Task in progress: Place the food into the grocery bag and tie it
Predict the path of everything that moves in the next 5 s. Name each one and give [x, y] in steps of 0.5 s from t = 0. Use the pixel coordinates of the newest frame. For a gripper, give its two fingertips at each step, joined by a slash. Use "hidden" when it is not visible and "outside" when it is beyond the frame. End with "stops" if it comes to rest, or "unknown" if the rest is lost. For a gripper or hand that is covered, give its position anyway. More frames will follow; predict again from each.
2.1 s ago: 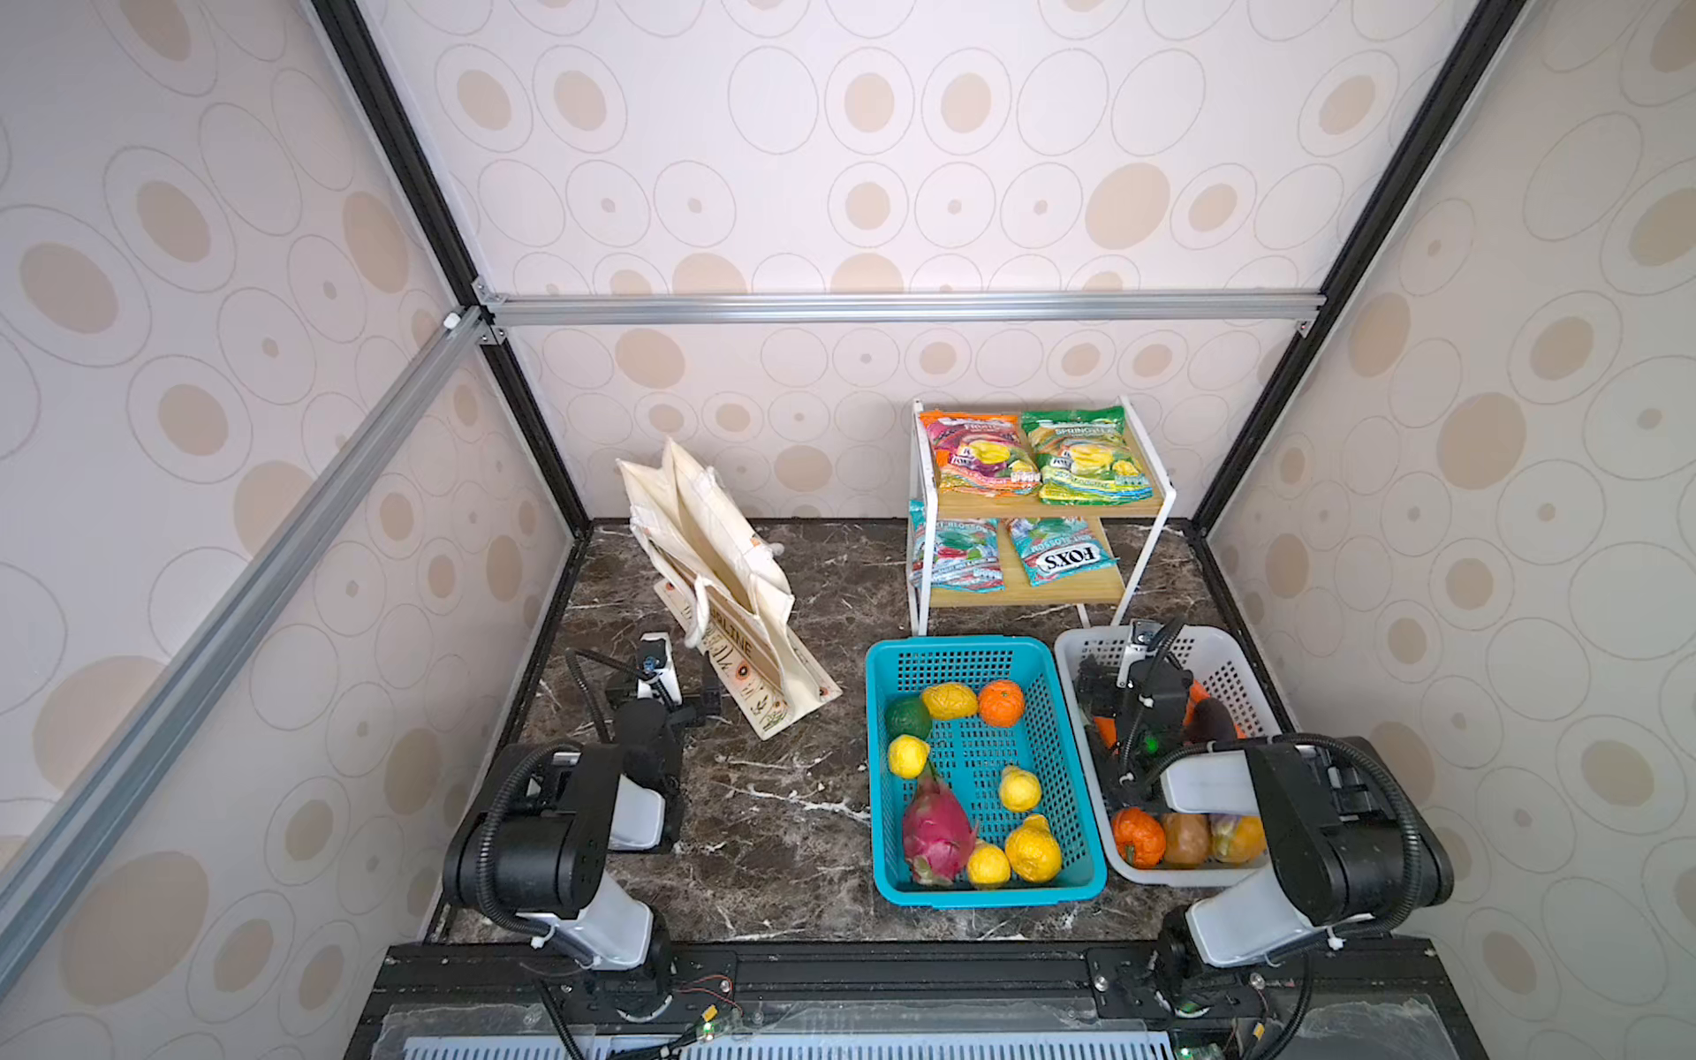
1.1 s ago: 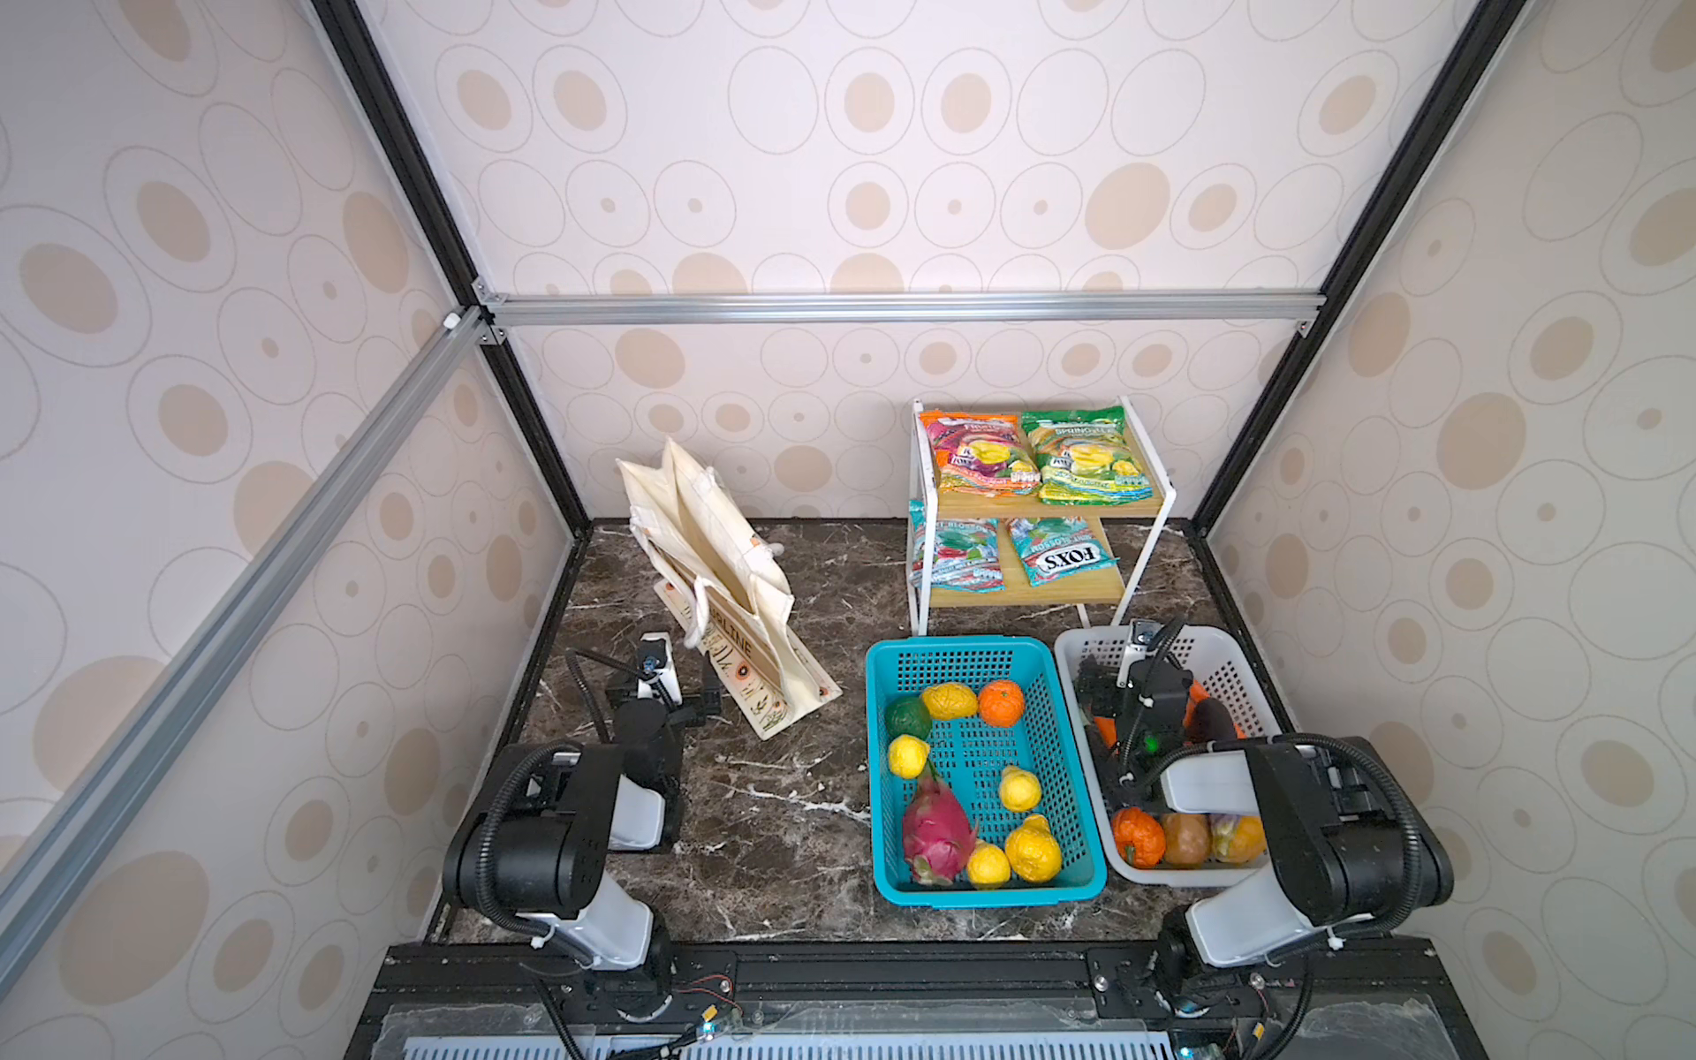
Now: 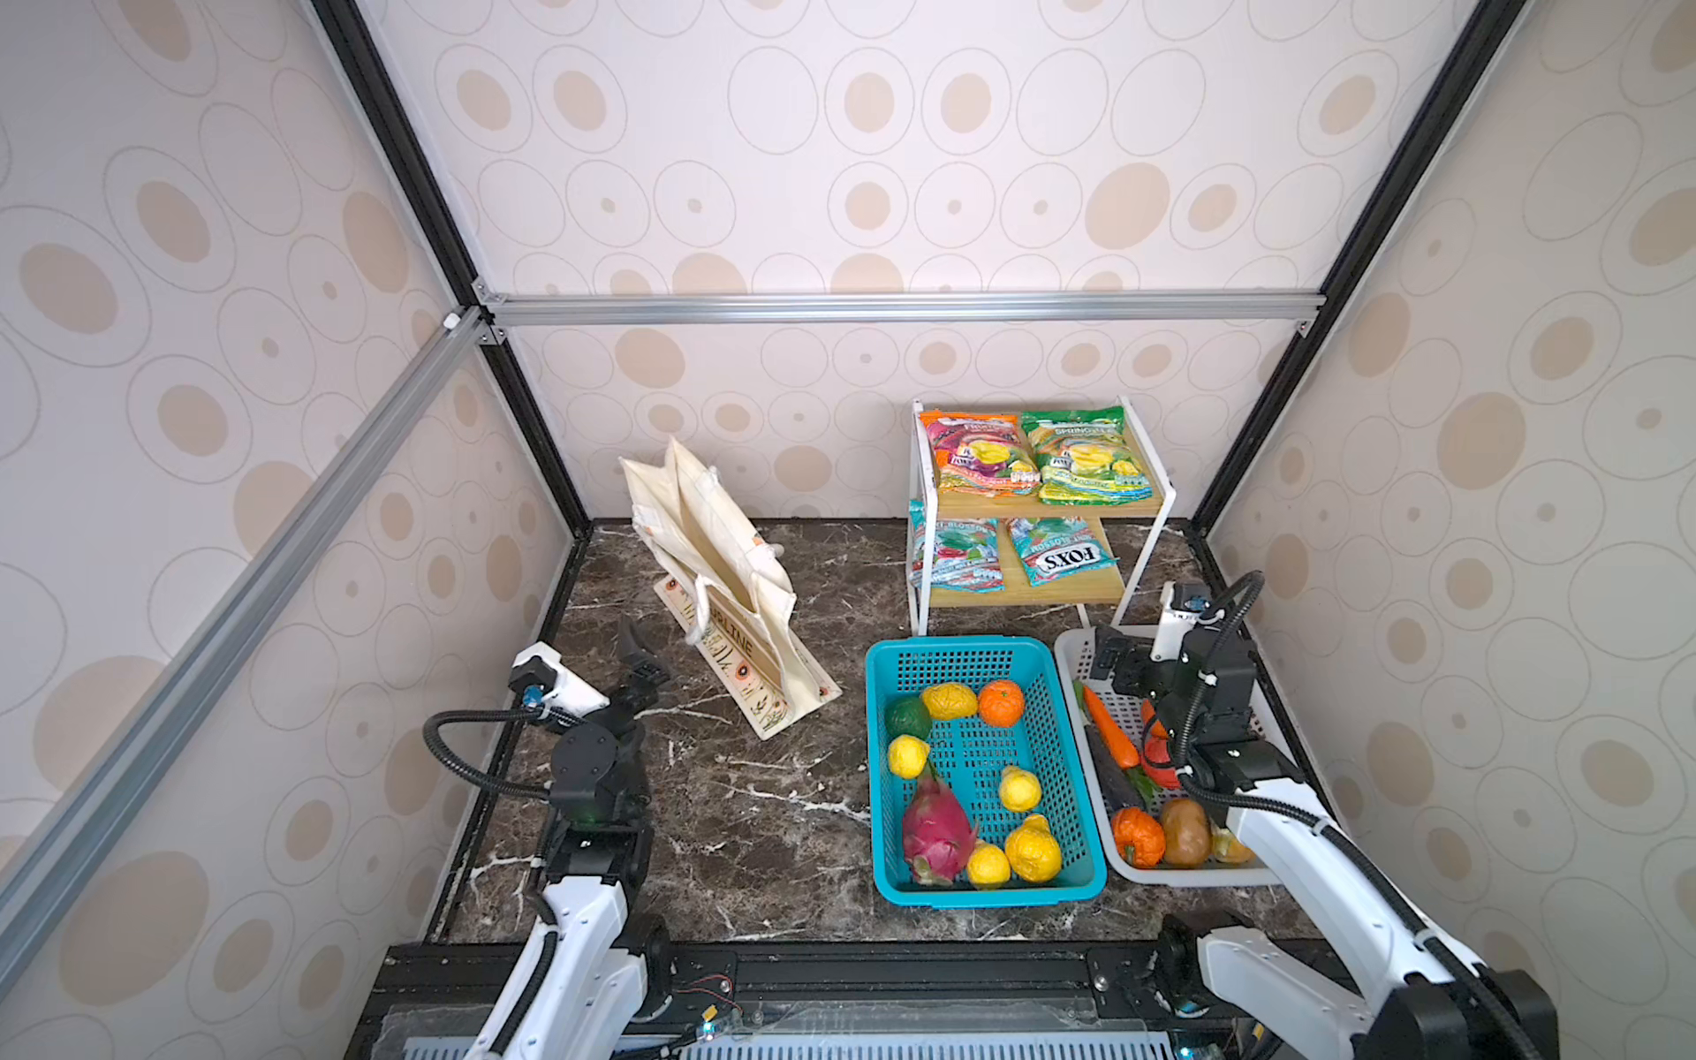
cream canvas grocery bag: [729, 591] [729, 591] [729, 591] [731, 602] [746, 656] [755, 686] [755, 686] [756, 686] [759, 674] [763, 655] [775, 678]
robot's left gripper: [563, 653]/[625, 616] [595, 510]/[665, 484] [715, 501]/[783, 496] [758, 545]/[759, 545] [789, 623]/[790, 624] [772, 588]/[847, 606] [607, 568]/[683, 545] [666, 636]/[700, 625] [674, 605]/[674, 605] [622, 605]/[622, 605] [678, 618]/[678, 618]
robot's right gripper: [1100, 626]/[1169, 634] [1032, 625]/[1089, 620] [949, 631]/[1002, 612] [948, 632]/[1002, 614] [918, 641]/[970, 624] [907, 628]/[959, 615] [866, 612]/[912, 591] [771, 636]/[818, 614] [778, 628]/[778, 628] [875, 613]/[875, 613] [864, 642]/[879, 635]

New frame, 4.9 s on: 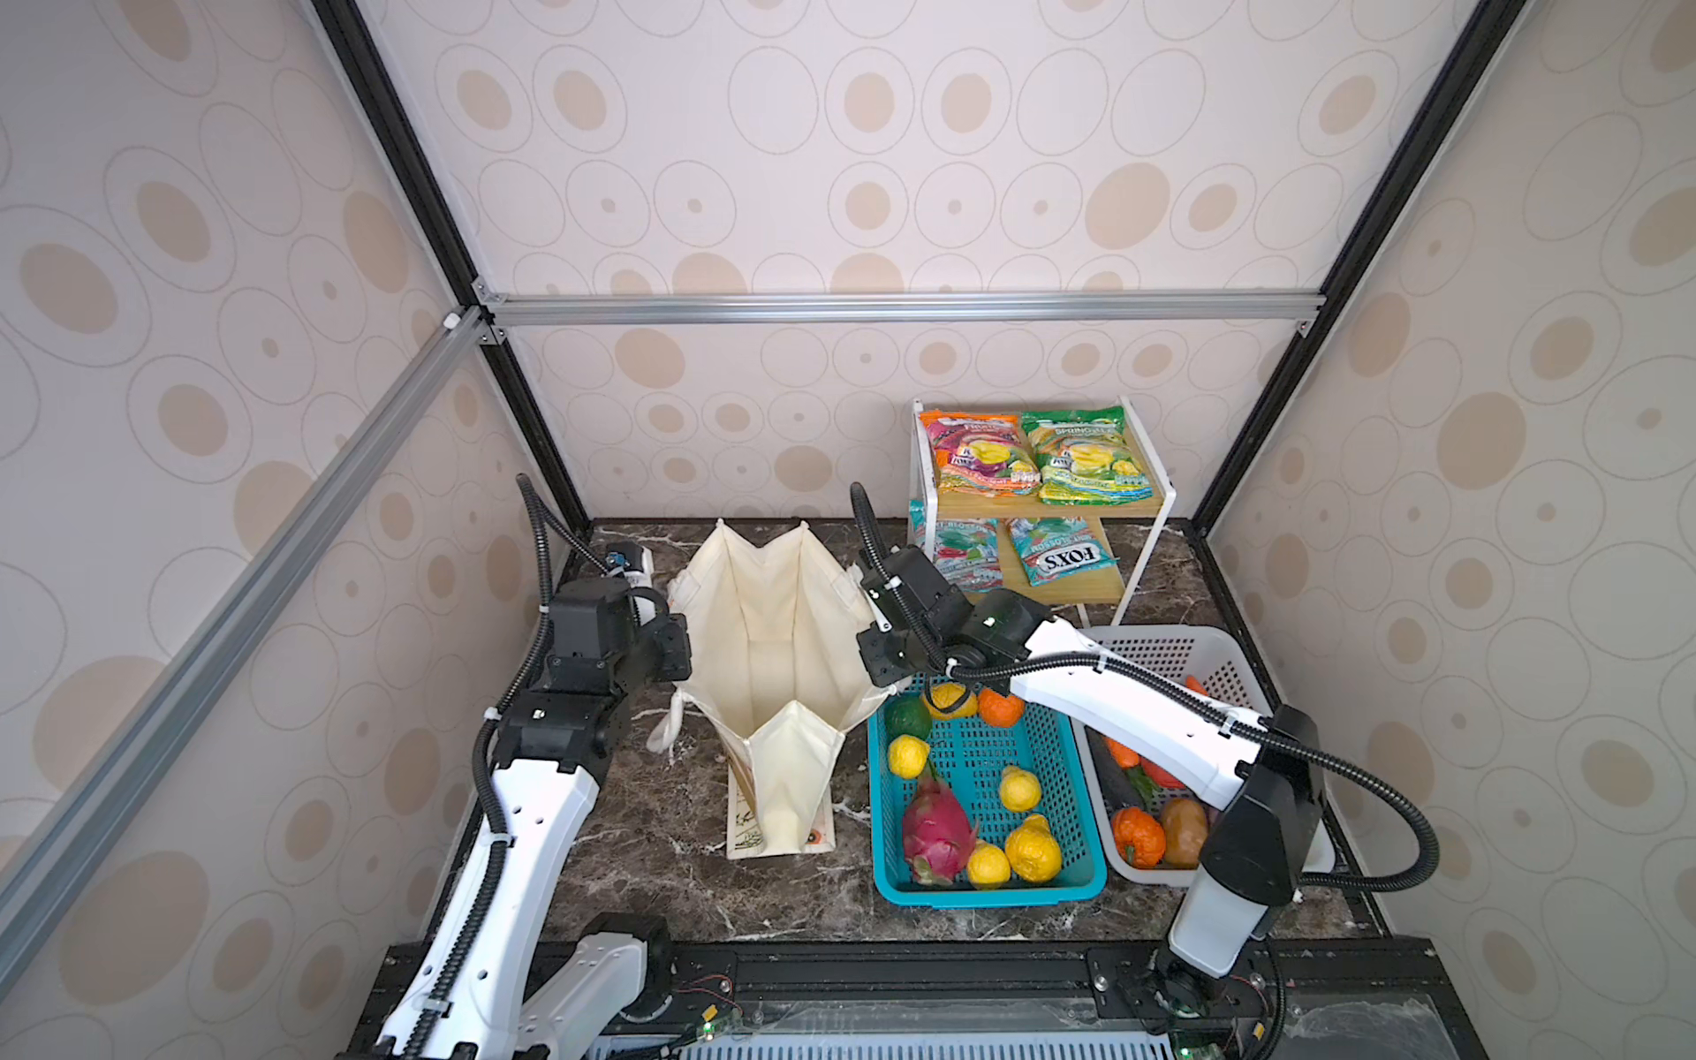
pink dragon fruit: [936, 829] [936, 829] [936, 829] [936, 829] [933, 834] [941, 821] [949, 808] [954, 800] [895, 750] [837, 700] [789, 663]
robot's left gripper: [669, 619]/[669, 619] [689, 618]/[689, 618] [689, 619]/[690, 619] [689, 622]/[689, 622] [690, 623]/[690, 623] [691, 624]/[691, 624] [691, 624]/[691, 624] [691, 624]/[692, 624] [697, 624]/[697, 624] [706, 622]/[707, 622] [710, 620]/[710, 619]
robot's right gripper: [874, 641]/[876, 640] [872, 640]/[933, 619] [966, 698]/[1035, 683] [932, 811]/[995, 802] [911, 828]/[973, 825] [923, 809]/[975, 803] [921, 804]/[984, 792] [936, 793]/[986, 783] [954, 707]/[1006, 690] [821, 630]/[867, 603] [772, 678]/[813, 654]

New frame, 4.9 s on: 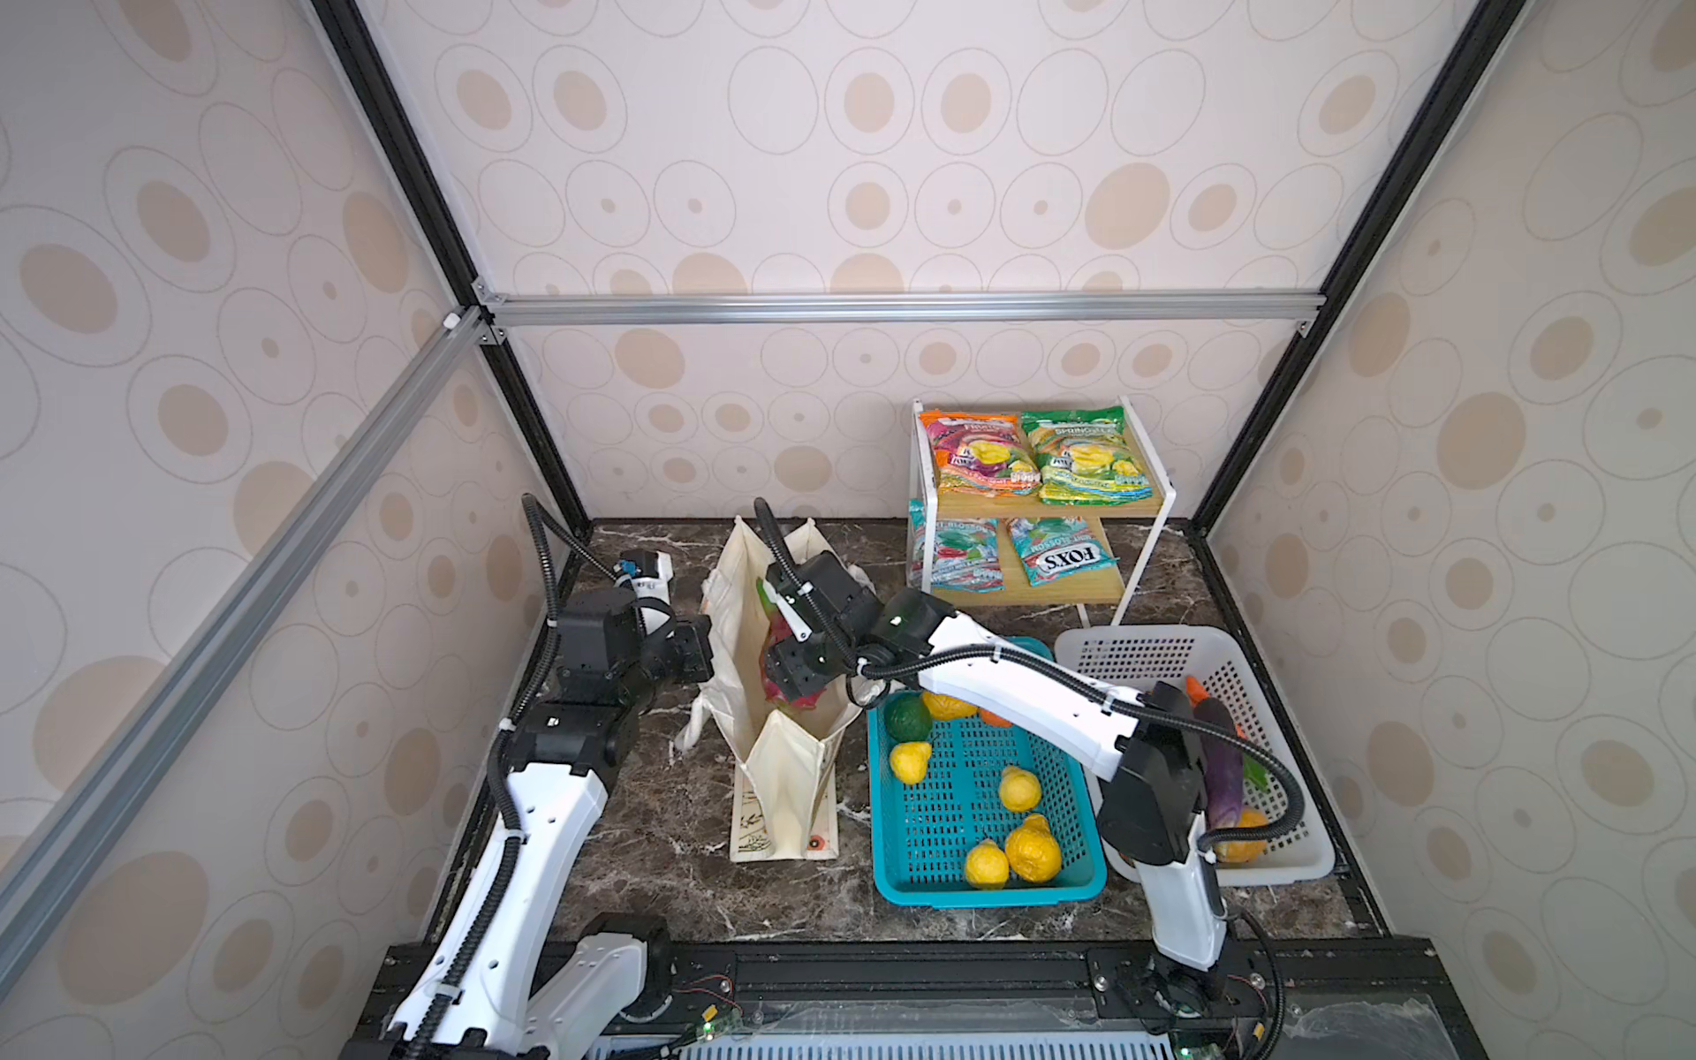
pink dragon fruit: [790, 660] [789, 678] [787, 696] stops
robot's right gripper: [769, 668]/[811, 643] [774, 703]/[815, 683] [759, 709]/[817, 683] [763, 682]/[823, 652] [780, 617]/[849, 586] [935, 647]/[1002, 623] [995, 748]/[1054, 737] [992, 784]/[1043, 772] [986, 793]/[1032, 782] [980, 793]/[1023, 782] [980, 792]/[1019, 783]

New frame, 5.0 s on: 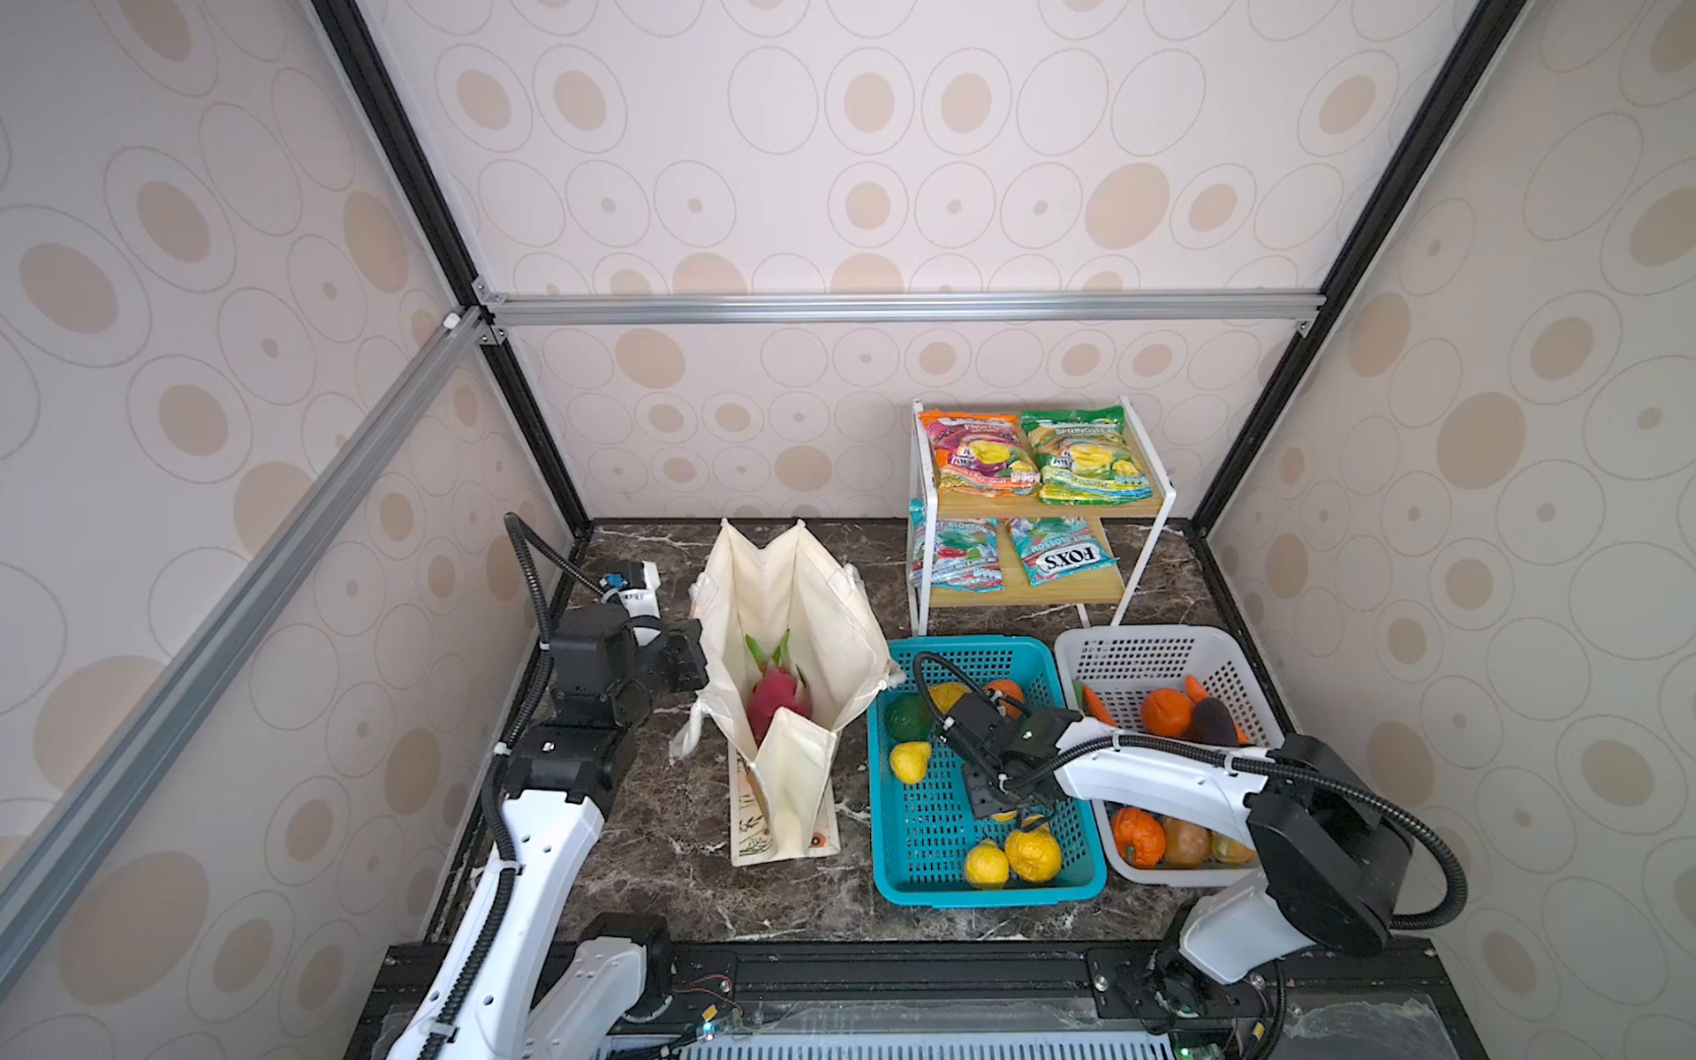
pale yellow round fruit: [1010, 803] [1010, 795] hidden [877, 609] hidden hidden hidden hidden hidden hidden hidden
robot's right gripper: [980, 792]/[1019, 783] [985, 769]/[1018, 762] [962, 660]/[997, 653] [828, 613]/[860, 604] [760, 687]/[790, 675] [754, 708]/[785, 695] [750, 714]/[806, 688] [746, 660]/[816, 624] [888, 640]/[963, 617] [962, 691]/[1029, 688] [980, 781]/[1028, 773]

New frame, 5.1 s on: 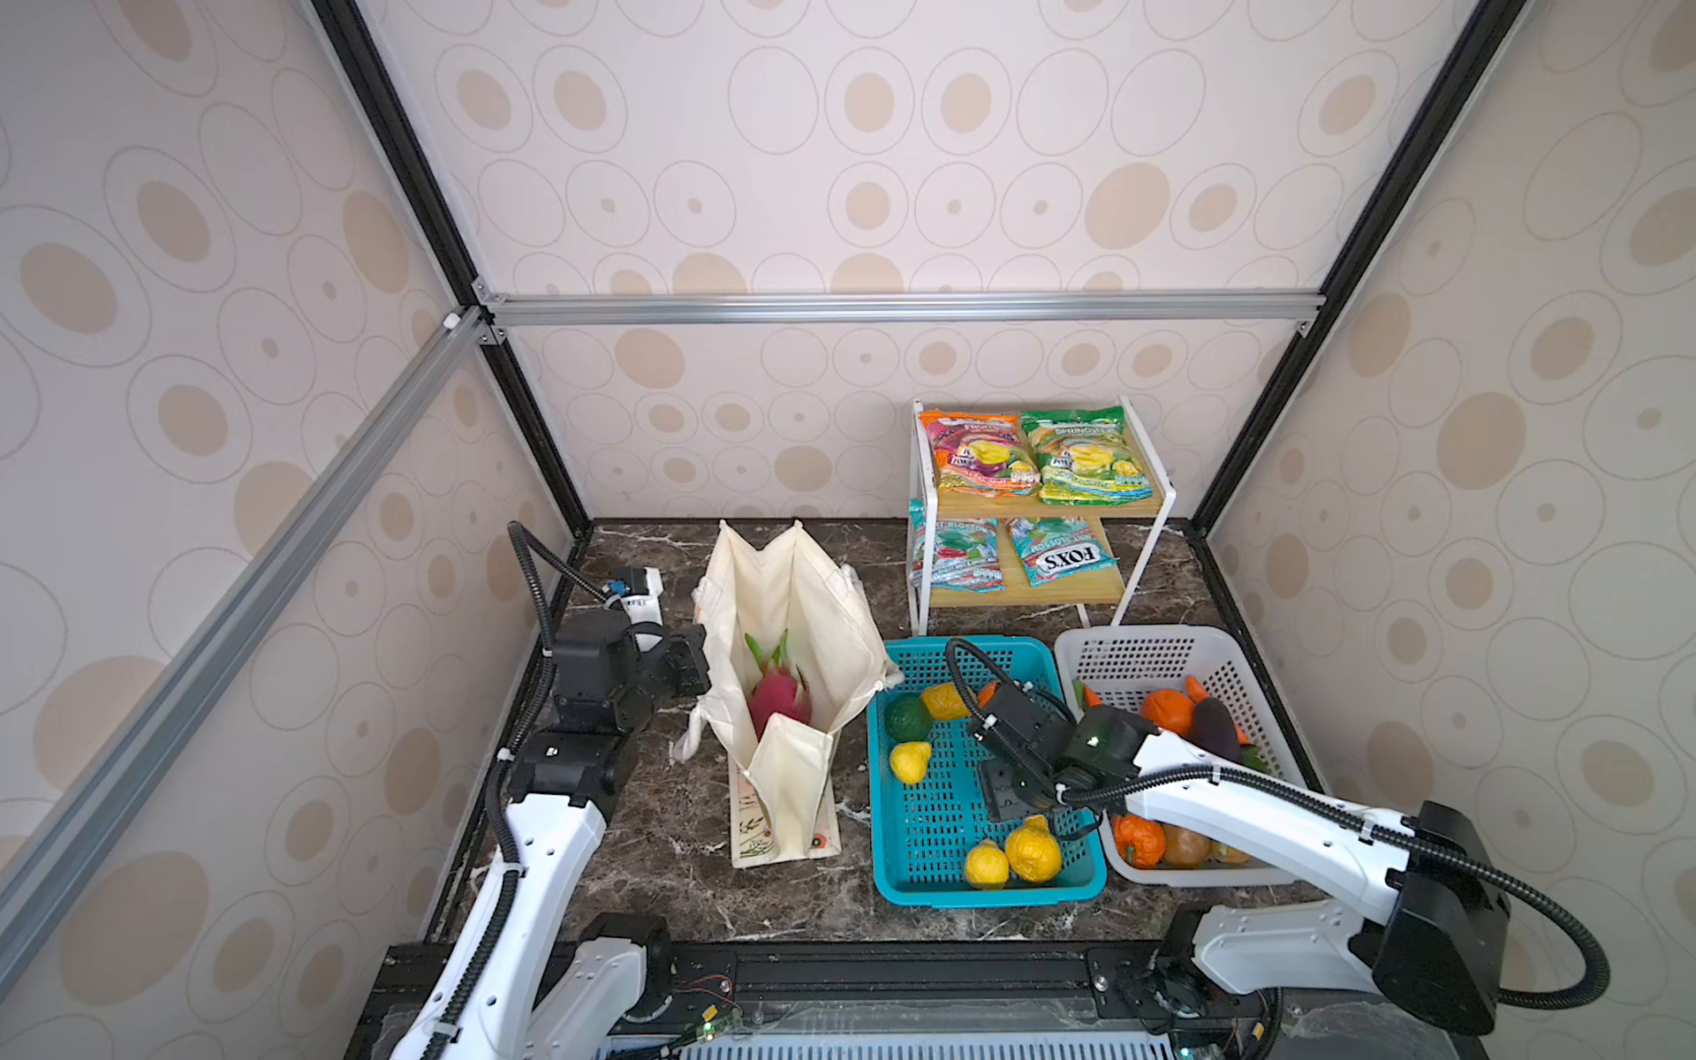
large yellow pear-shaped fruit: [1034, 851] [1034, 851] [1036, 853] [1028, 856] [1025, 856] [1023, 856] [1015, 816] [994, 811] [983, 803] stops
robot's right gripper: [990, 790]/[1037, 780] [1008, 819]/[1045, 806] [1006, 844]/[1044, 830] [995, 849]/[1038, 834] [998, 858]/[1041, 842] [1002, 852]/[1037, 839] [994, 810]/[1024, 799] [974, 807]/[1009, 791] [974, 796]/[1020, 789] [964, 796]/[1033, 813] [958, 785]/[1023, 814]

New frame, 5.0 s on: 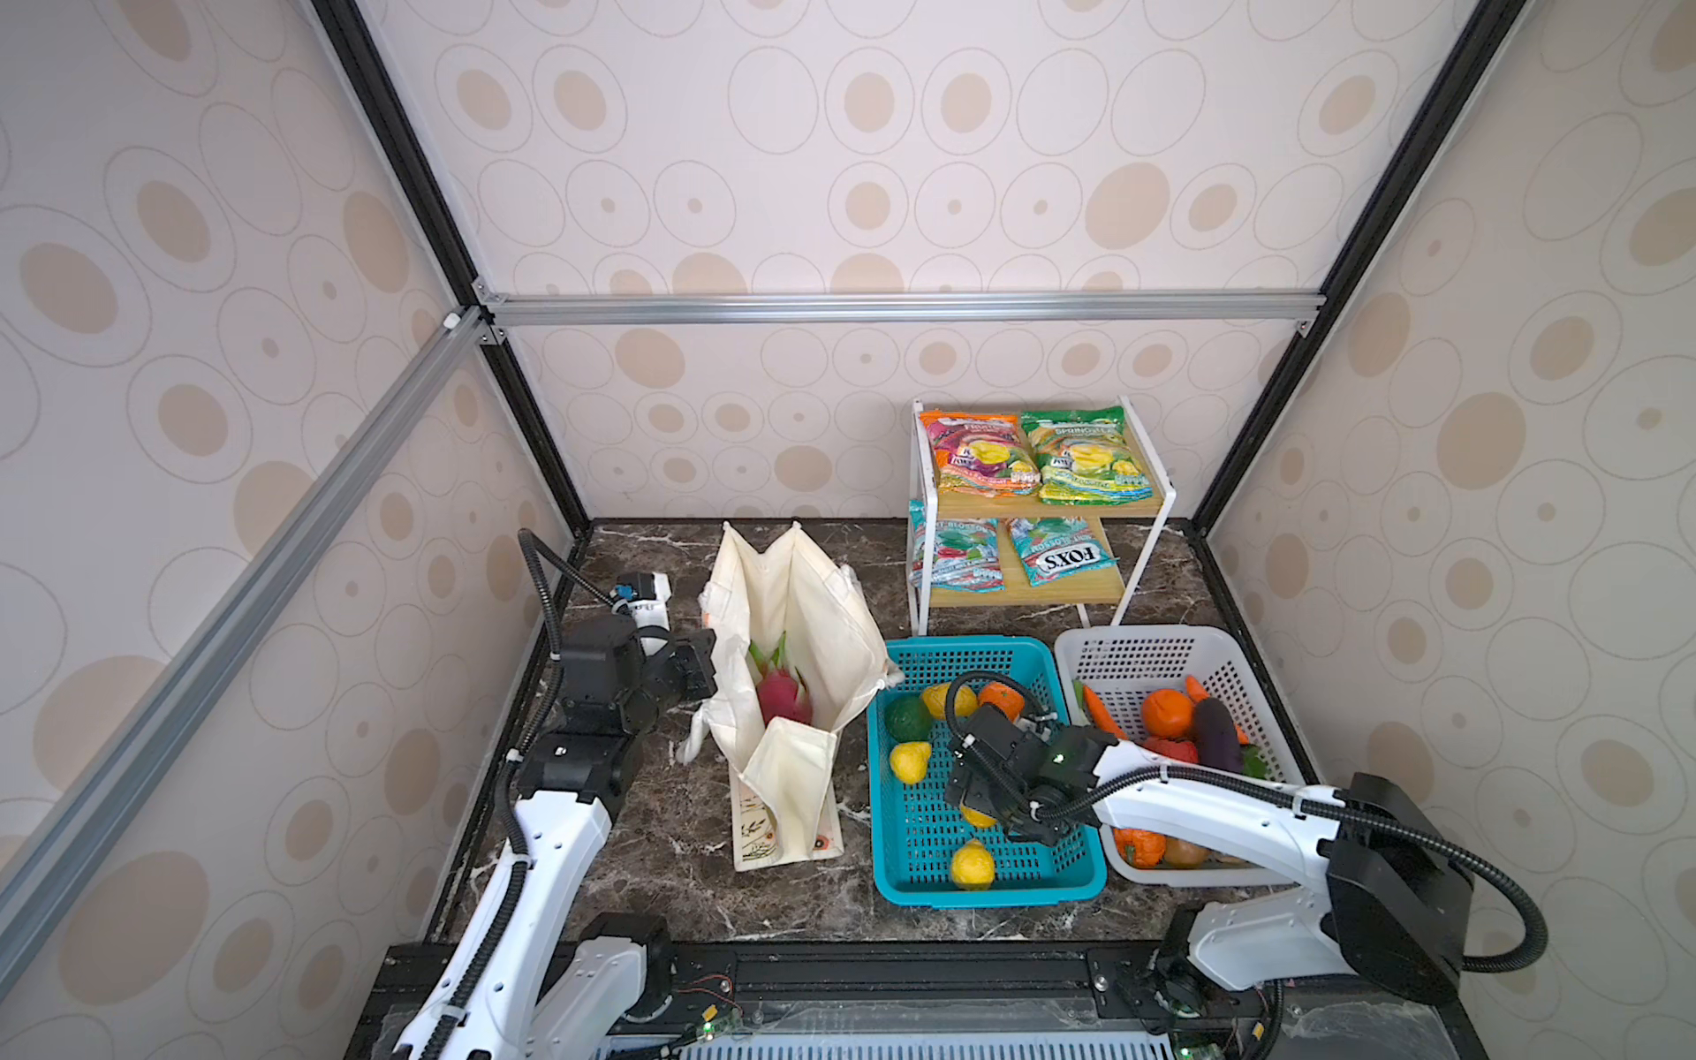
cream canvas grocery bag: [790, 686] [790, 686] [790, 686] [790, 686] [790, 686] [790, 686] [790, 686] [790, 686] [790, 686] [774, 662] [776, 655]
large yellow pear-shaped fruit: [983, 800] [983, 802] [990, 787] [953, 698] [850, 639] [782, 678] hidden hidden hidden [776, 721] [782, 718]
robot's left gripper: [715, 634]/[715, 634] [716, 635]/[716, 635] [716, 635]/[716, 635] [716, 635]/[717, 635] [722, 632]/[722, 632] [721, 629]/[721, 629] [720, 627]/[720, 627] [719, 625]/[719, 625] [719, 626]/[720, 626] [680, 602]/[680, 602] [646, 613]/[647, 613]
robot's right gripper: [958, 785]/[1023, 814] [964, 788]/[1015, 809] [968, 772]/[1010, 783] [946, 693]/[988, 692] [786, 632]/[825, 619] [765, 703]/[801, 690] [761, 709]/[822, 687] [775, 647]/[844, 625] [846, 643]/[889, 634] [861, 629]/[861, 629] [883, 616]/[883, 616]

